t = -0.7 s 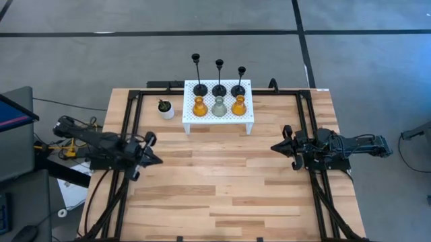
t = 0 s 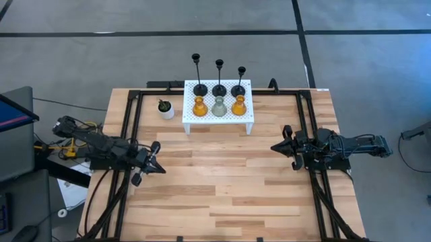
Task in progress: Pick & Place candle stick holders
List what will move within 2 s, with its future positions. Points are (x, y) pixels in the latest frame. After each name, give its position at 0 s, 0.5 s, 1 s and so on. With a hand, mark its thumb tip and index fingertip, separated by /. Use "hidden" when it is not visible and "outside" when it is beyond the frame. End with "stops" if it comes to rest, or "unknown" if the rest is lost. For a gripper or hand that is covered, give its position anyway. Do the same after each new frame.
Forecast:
human hand: outside outside (29, 241)/(21, 234) (34, 238)/(25, 230) (38, 236)/(27, 228)

